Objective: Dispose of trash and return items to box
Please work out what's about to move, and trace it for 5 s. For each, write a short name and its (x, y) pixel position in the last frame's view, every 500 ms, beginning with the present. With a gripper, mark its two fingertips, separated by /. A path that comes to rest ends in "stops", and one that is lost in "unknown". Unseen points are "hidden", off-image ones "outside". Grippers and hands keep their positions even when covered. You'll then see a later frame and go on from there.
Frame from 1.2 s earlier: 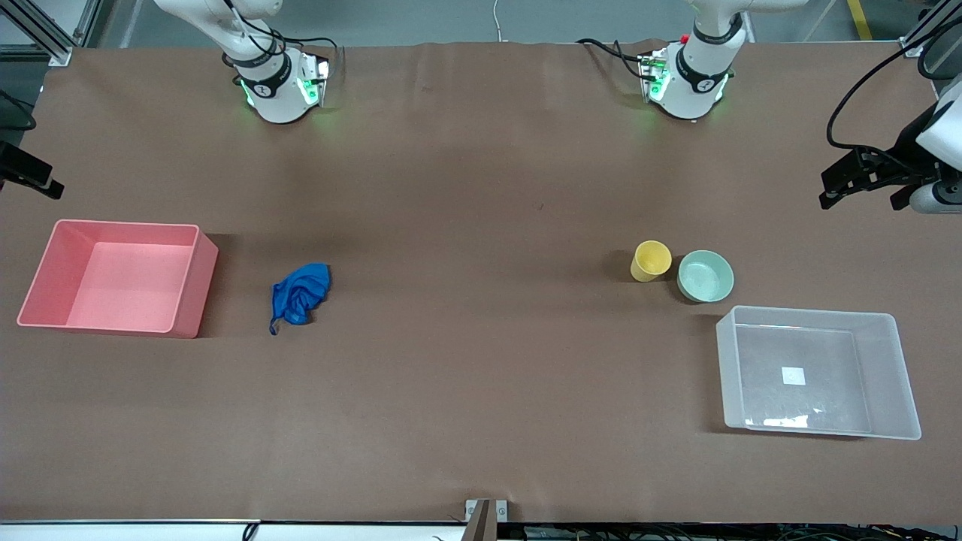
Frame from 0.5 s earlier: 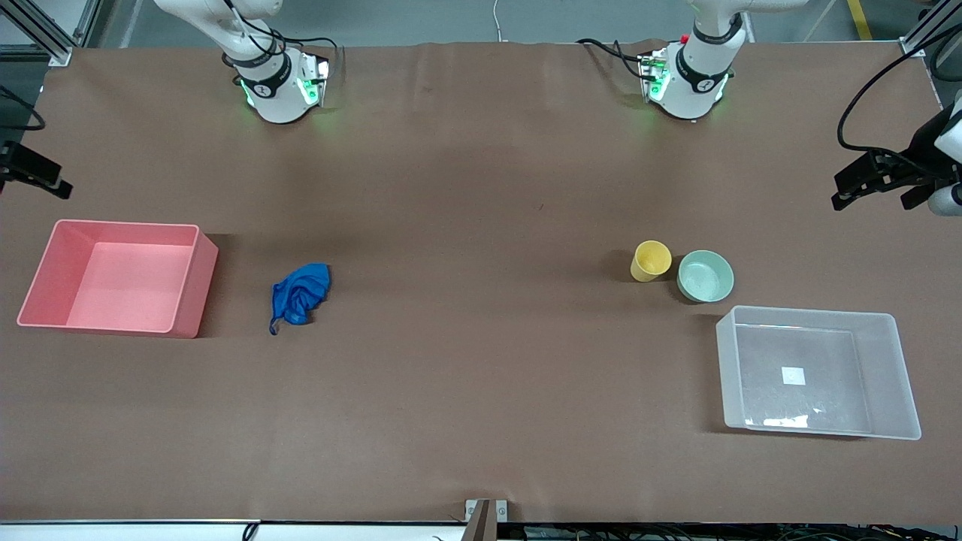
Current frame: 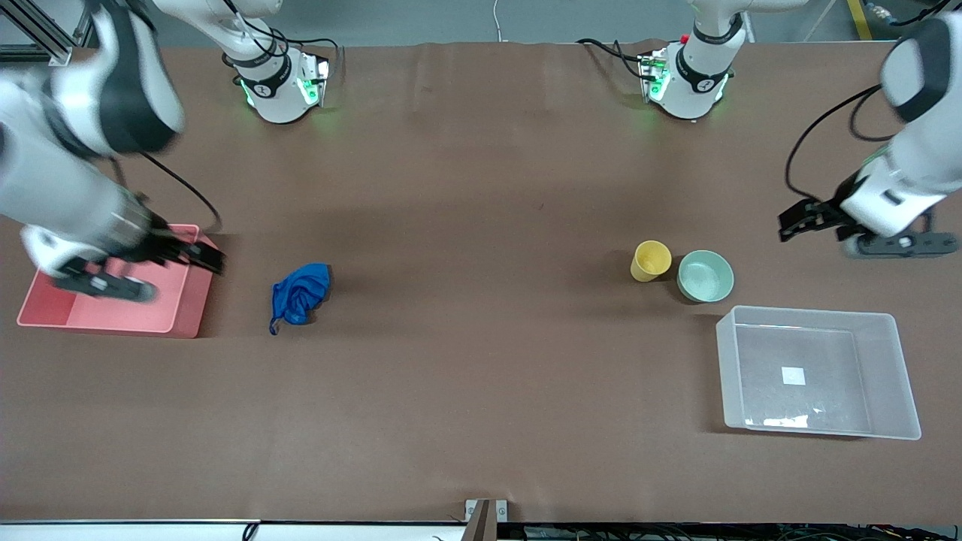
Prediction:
blue cloth: (301, 295) (301, 295) (301, 295) (301, 293) (248, 267) (167, 234) (127, 246) (148, 268) (158, 278) stops
green bowl: (705, 277) (705, 277) (705, 277) (707, 274) (745, 276) (788, 293) (789, 349) (782, 364) stops
robot's left gripper: (784, 237)/(835, 236) (727, 252)/(769, 252) (708, 272)/(743, 272) (721, 277)/(729, 276) (749, 253)/(751, 253) (815, 298)/(817, 298) (816, 362)/(818, 362) (803, 366)/(807, 366) (816, 375)/(853, 375) (770, 296)/(817, 301) (689, 259)/(730, 267)
robot's right gripper: (168, 261)/(218, 268) (255, 288)/(293, 294) (270, 294)/(306, 300) (282, 299)/(300, 302) (270, 285)/(275, 286) (141, 239)/(147, 240) (85, 249)/(91, 249) (134, 275)/(139, 275) (128, 278)/(154, 277) (84, 266)/(128, 269) (42, 223)/(95, 231)

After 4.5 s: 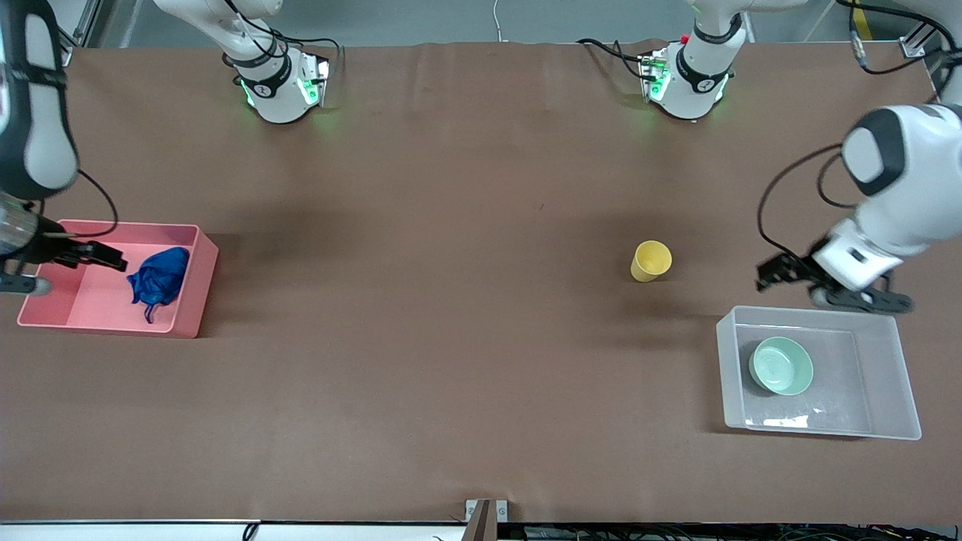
yellow cup: (651, 260) (651, 260) (651, 260) (658, 259) (679, 272) (723, 307) (766, 343) (796, 367) stops
robot's left gripper: (761, 289)/(808, 294) (684, 258)/(725, 266) (656, 259)/(689, 267) (660, 264)/(667, 266) (714, 275)/(715, 275) (805, 341)/(806, 342) (808, 366)/(810, 366) (811, 378)/(844, 381) (838, 323)/(895, 327) (795, 234)/(855, 237) (803, 221)/(866, 224)
robot's right gripper: (79, 264)/(124, 267) (36, 217)/(89, 224) outside/(44, 188) outside/(51, 188) outside/(48, 194) outside/(36, 193) stops

